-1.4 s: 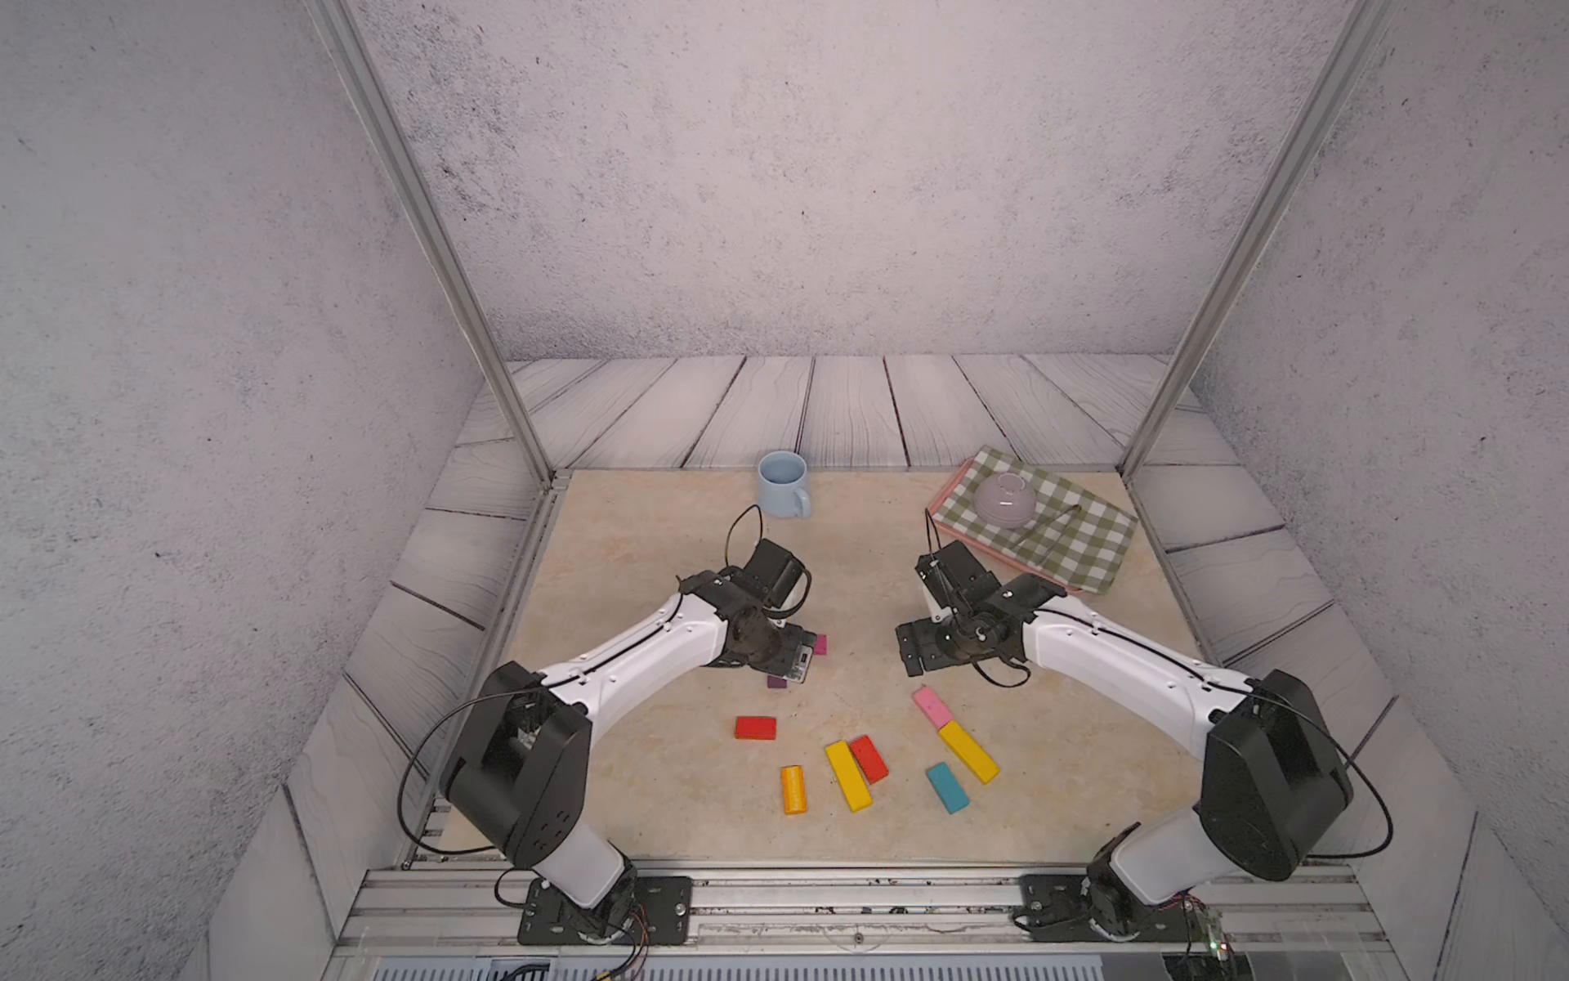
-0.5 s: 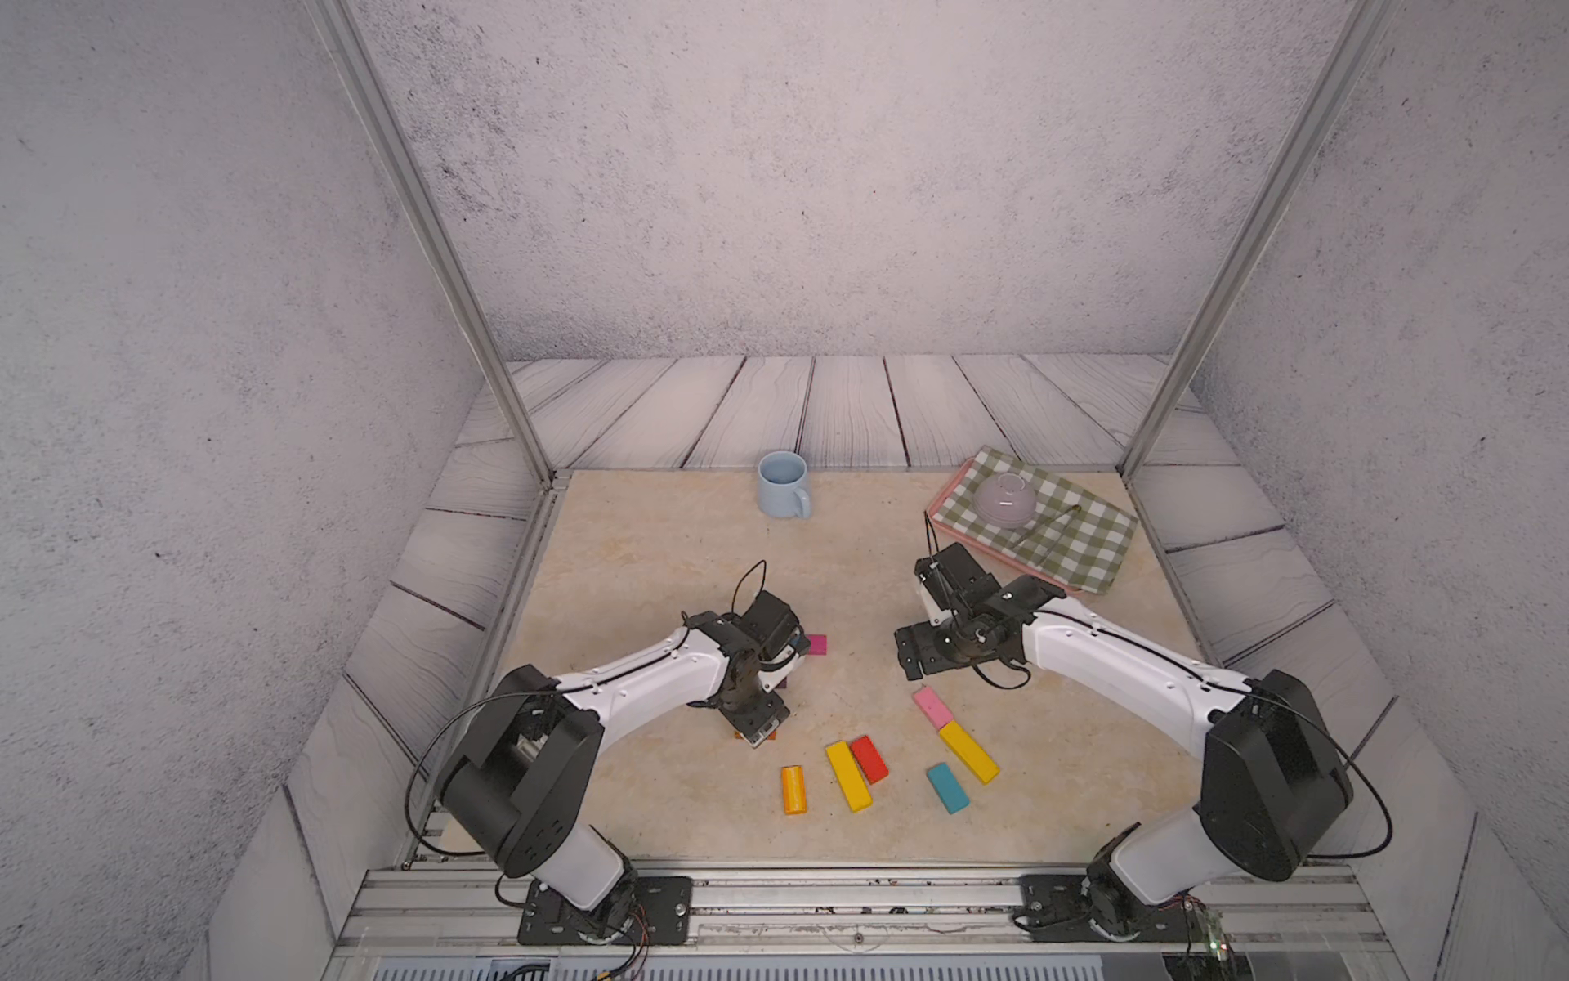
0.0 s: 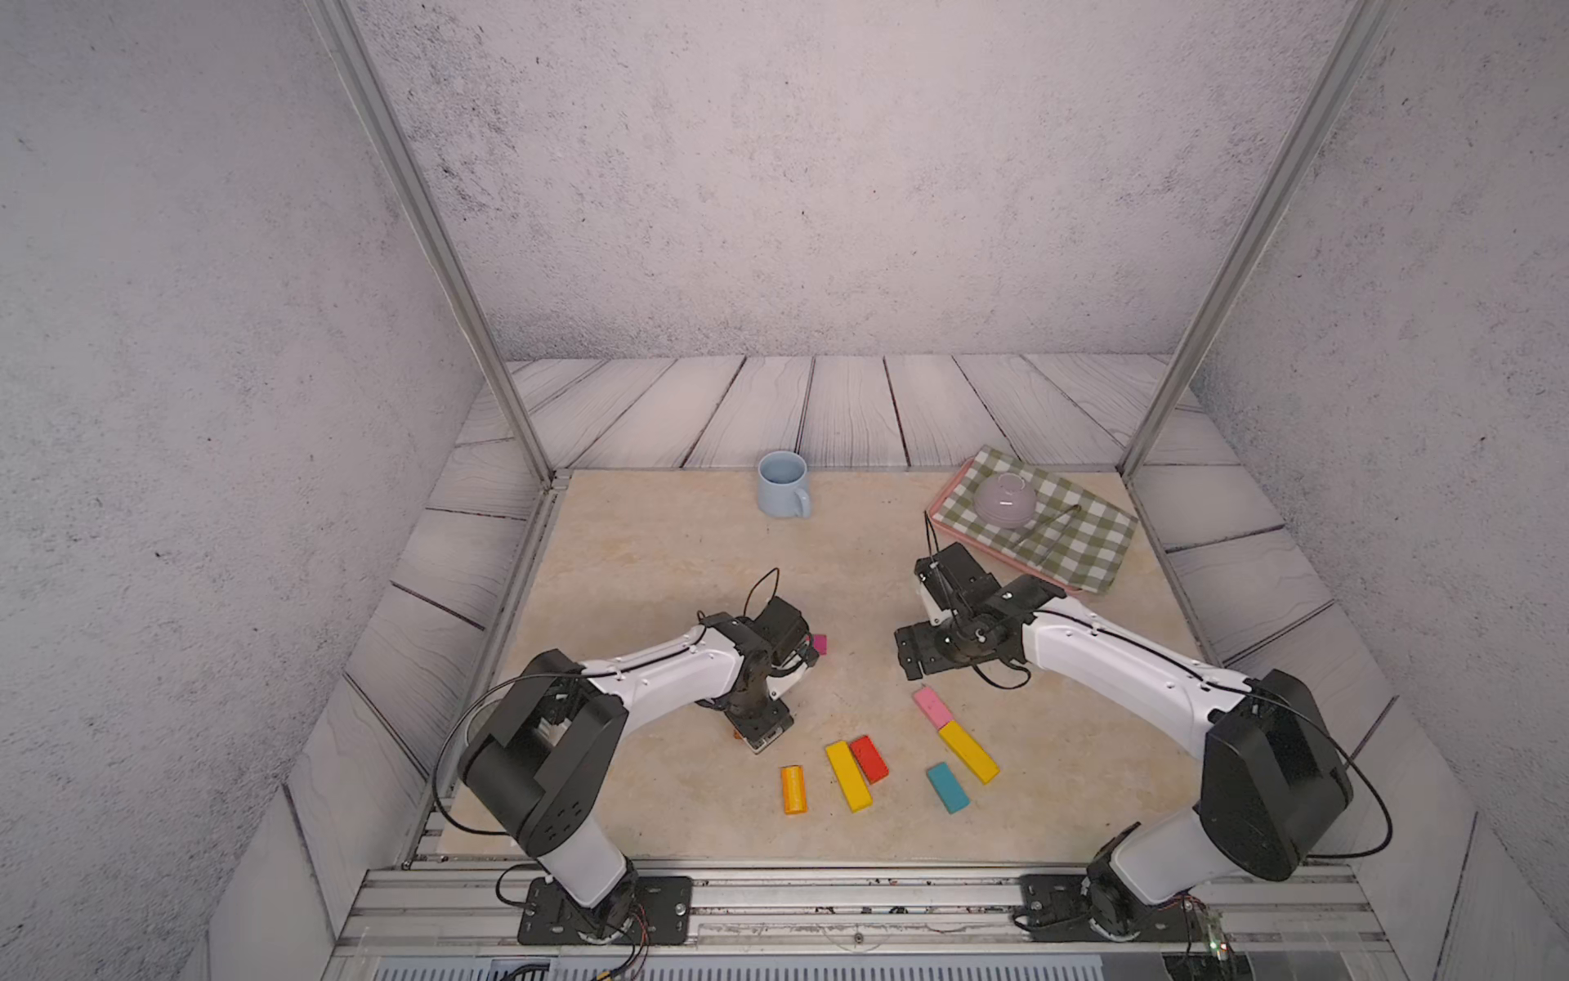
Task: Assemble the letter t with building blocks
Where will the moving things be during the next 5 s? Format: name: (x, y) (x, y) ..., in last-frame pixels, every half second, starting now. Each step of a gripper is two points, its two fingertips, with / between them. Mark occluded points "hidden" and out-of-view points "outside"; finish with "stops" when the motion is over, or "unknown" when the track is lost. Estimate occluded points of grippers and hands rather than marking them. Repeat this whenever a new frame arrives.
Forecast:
robot's left gripper: (741, 706)/(768, 740) (742, 715)/(762, 740) (755, 719)/(775, 736) (748, 718)/(777, 744) (748, 724)/(767, 742) (751, 723)/(767, 732) (761, 722)/(781, 724) (761, 717)/(780, 717) stops

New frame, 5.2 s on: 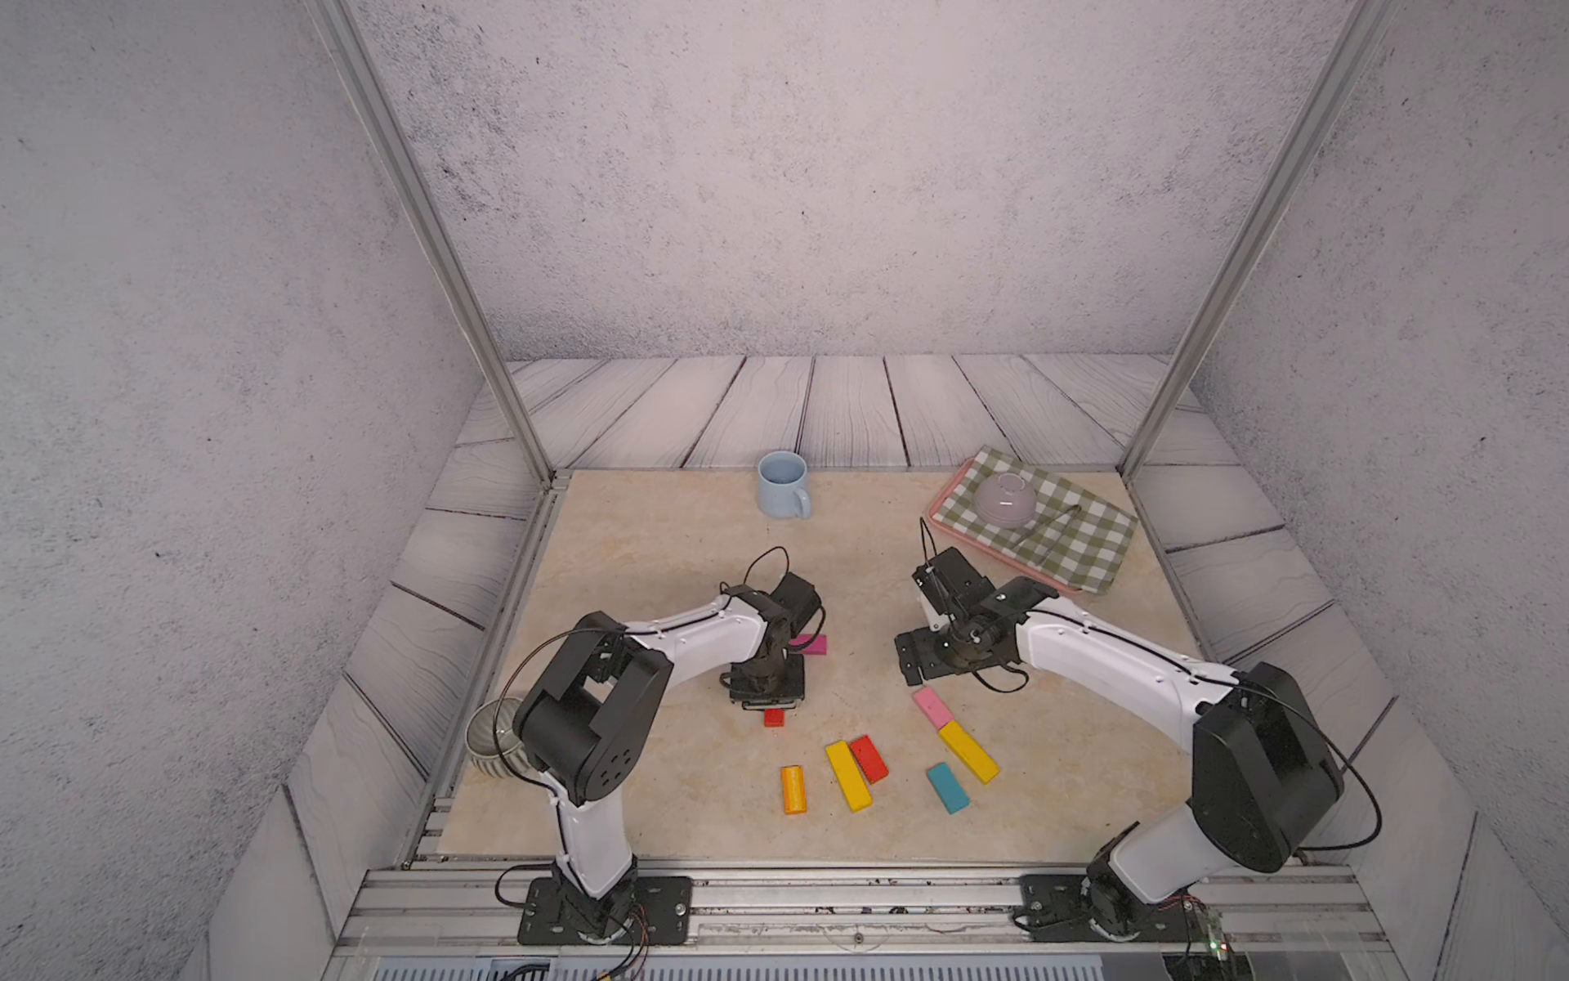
long yellow block: (848, 775) (848, 775) (848, 775) (848, 775) (848, 775) (848, 775) (848, 775) (848, 776) (846, 772) (833, 744) (821, 716)
robot's left gripper: (766, 707)/(785, 706) (766, 706)/(785, 706) (766, 706)/(785, 705) (763, 705)/(790, 704) (736, 665)/(800, 661) (656, 646)/(719, 629) (654, 640)/(716, 624) stops
robot's right gripper: (903, 666)/(960, 654) (903, 667)/(960, 654) (903, 667)/(959, 654) (903, 667)/(960, 654) (878, 700)/(931, 681) (848, 787)/(893, 764) (837, 820)/(880, 793) (840, 809)/(878, 783) (841, 801)/(867, 782) (839, 790)/(856, 777) (836, 729)/(844, 709)

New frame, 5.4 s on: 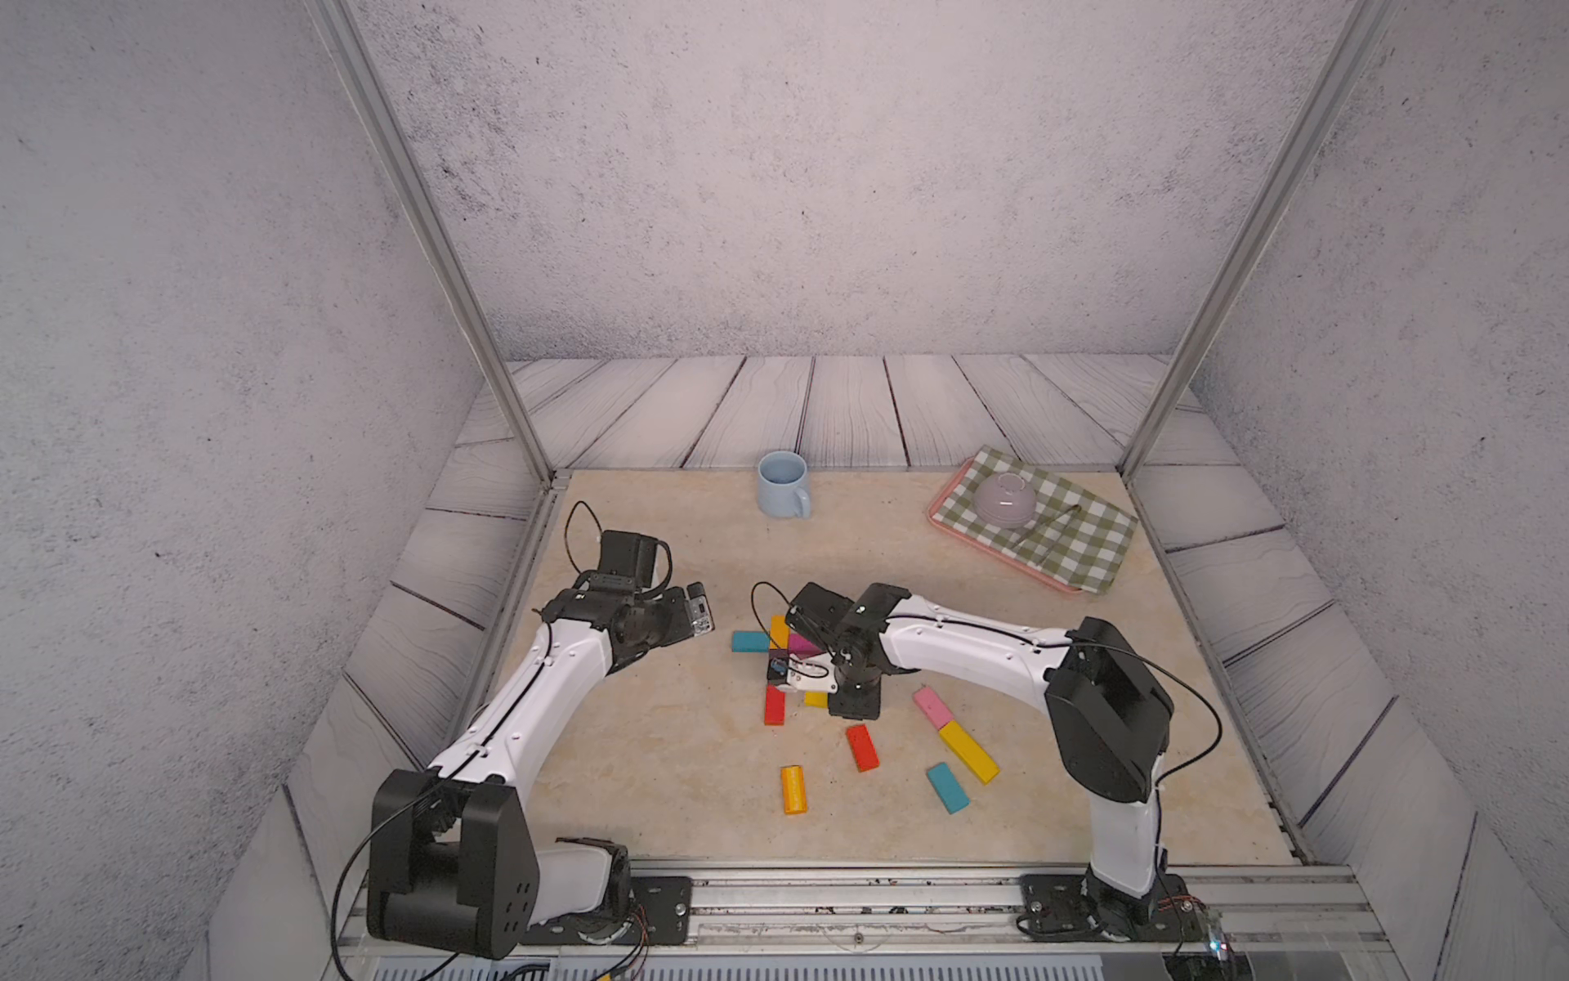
robot's left gripper: (649, 635)/(708, 613) (650, 635)/(709, 613) (650, 636)/(709, 614) (651, 636)/(710, 614) (651, 637)/(709, 615) (651, 639)/(709, 617) (651, 639)/(709, 617) (652, 640)/(711, 620) (663, 627)/(722, 612) (687, 630)/(746, 623) (682, 635)/(742, 628)
robot's right gripper: (848, 711)/(849, 691) (832, 713)/(832, 694) (829, 720)/(828, 701) (828, 721)/(828, 702) (827, 722)/(827, 702) (825, 725)/(825, 705) (825, 728)/(825, 707) (823, 743)/(825, 694) (833, 667)/(881, 620) (854, 724)/(892, 703) (856, 744)/(891, 724)

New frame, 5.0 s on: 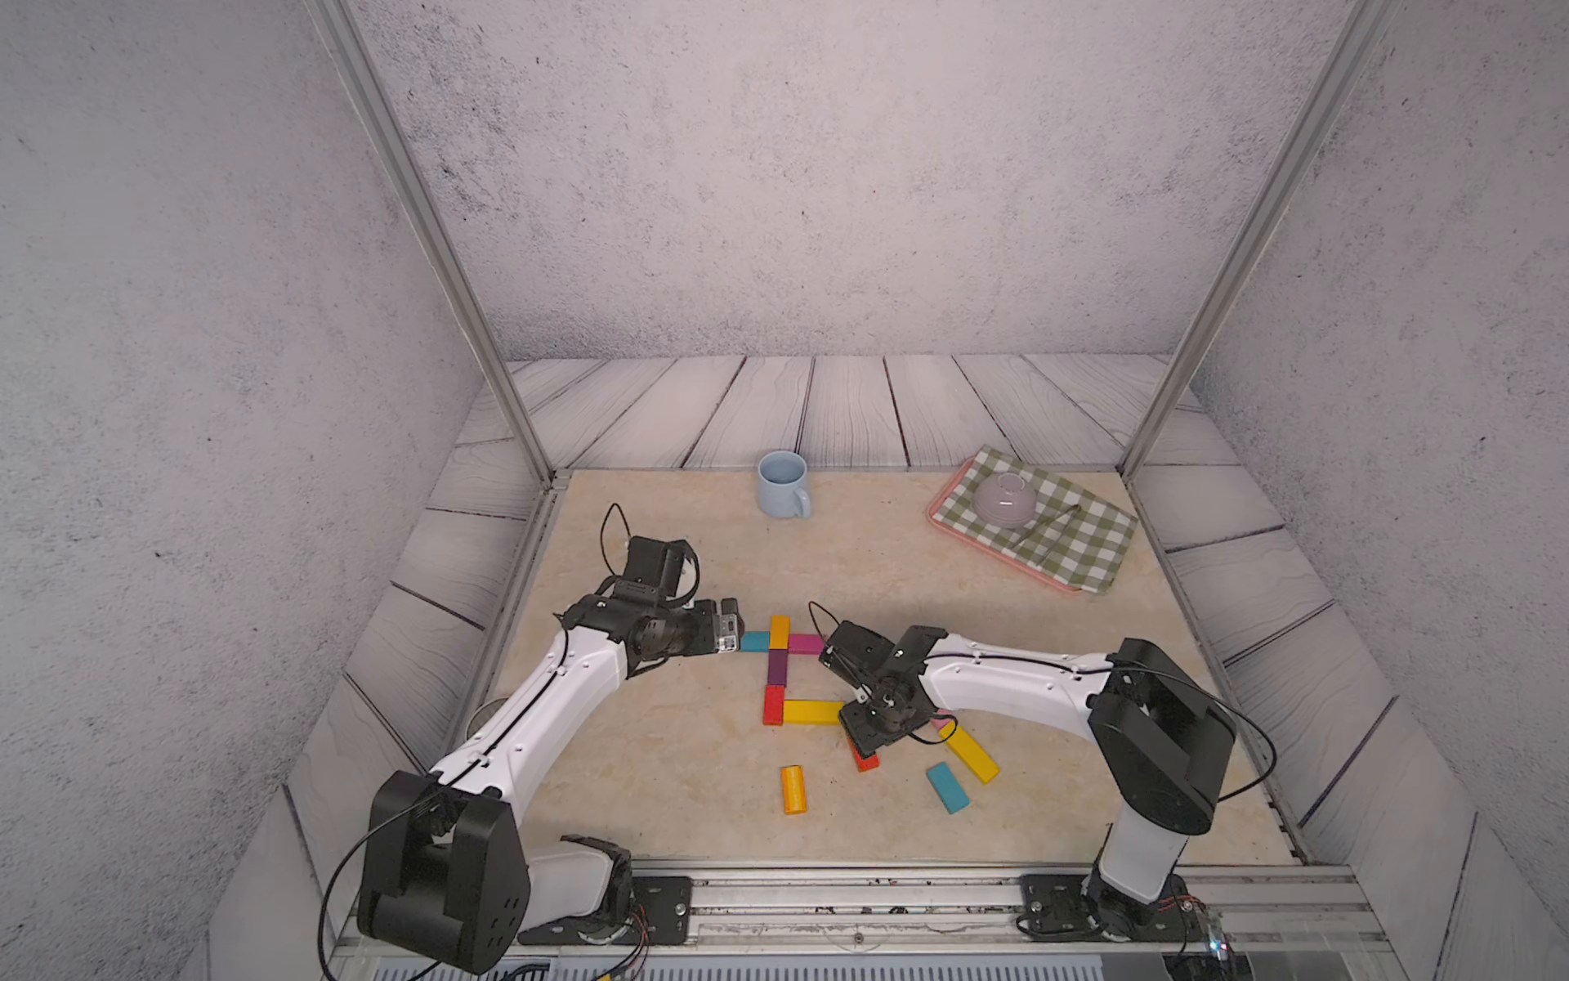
red block: (863, 748) (863, 748) (864, 749) (876, 701) (894, 629) stops
robot's left gripper: (682, 635)/(742, 628) (681, 633)/(741, 626) (681, 634)/(741, 627) (681, 634)/(741, 627) (703, 647)/(760, 639) (724, 626)/(780, 624) (717, 619)/(779, 626) stops
robot's right gripper: (856, 744)/(891, 724) (853, 762)/(887, 742) (861, 758)/(879, 747) (866, 725)/(884, 716) (888, 617)/(906, 615) (891, 625)/(909, 624) (893, 630)/(911, 630) (894, 636)/(912, 637) (888, 637)/(917, 638) (887, 637)/(923, 634) (908, 704)/(942, 693)

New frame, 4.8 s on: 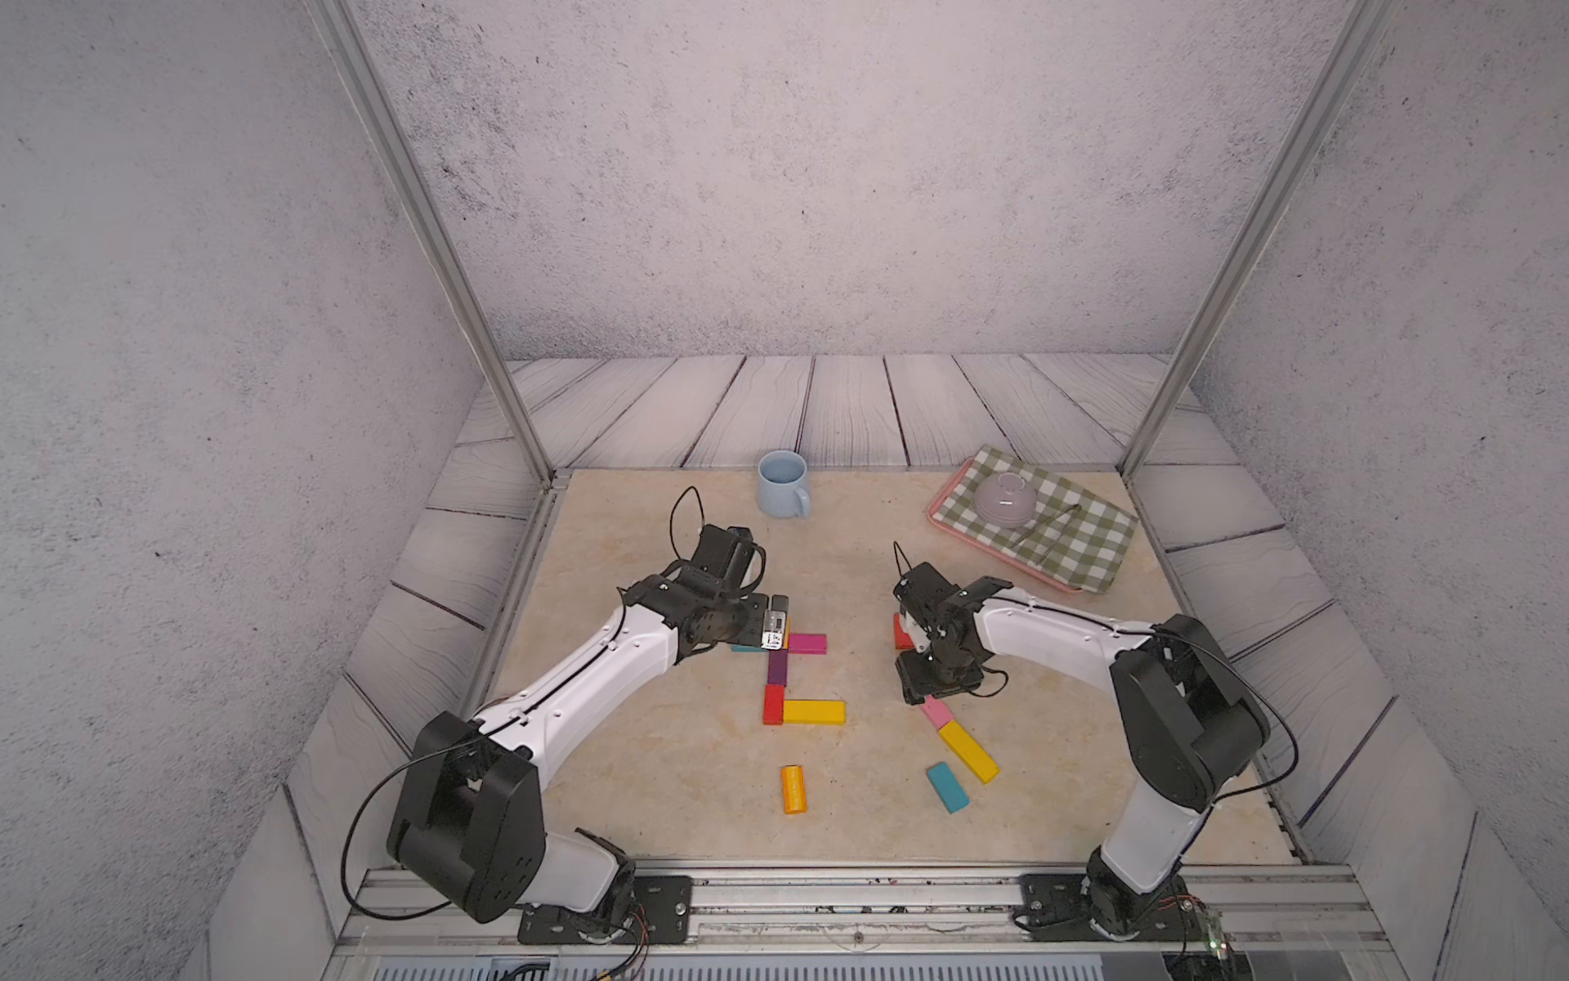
pink block: (932, 706) (932, 706) (932, 706) (917, 682) (906, 675) stops
robot's right gripper: (906, 699)/(941, 691) (910, 710)/(942, 697) (921, 715)/(945, 704) (907, 684)/(925, 680) (890, 671)/(908, 672) (893, 675)/(911, 676) (897, 670)/(916, 671) (896, 668)/(914, 668) (897, 667)/(915, 667) (896, 667)/(916, 667) (879, 665)/(934, 664)

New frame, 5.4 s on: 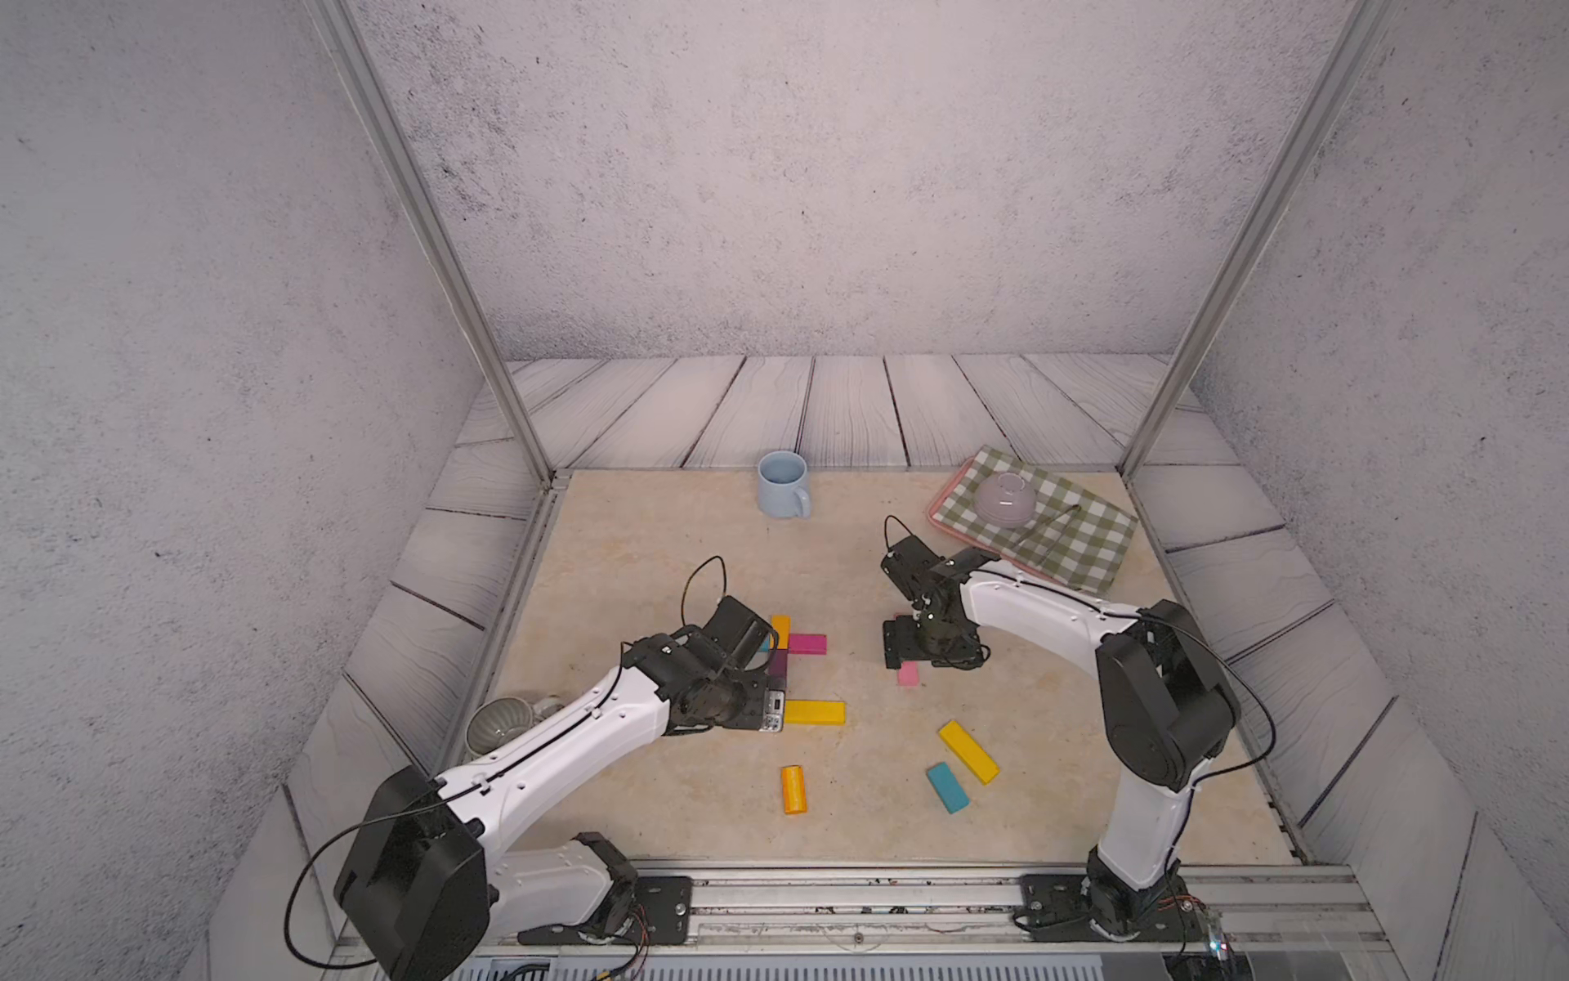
orange cylinder block: (792, 790) (792, 790) (792, 790) (794, 790) (790, 790) (818, 703) (817, 607) (830, 597) hidden hidden hidden
robot's left gripper: (717, 707)/(779, 710) (741, 765)/(798, 763) (757, 781)/(810, 778) (769, 788)/(811, 786) (782, 785)/(803, 784) (809, 720)/(830, 722) (810, 592)/(827, 598) (821, 599)/(835, 609) (854, 589)/(863, 603) (854, 613)/(861, 628) (868, 626)/(873, 643)
robot's right gripper: (896, 664)/(953, 664) (924, 664)/(986, 666) (945, 666)/(1010, 672) (946, 675)/(1010, 681) (945, 674)/(1010, 681) (939, 669)/(1004, 673) (948, 630)/(1010, 634) (943, 621)/(1003, 624) (948, 638)/(1008, 644) stops

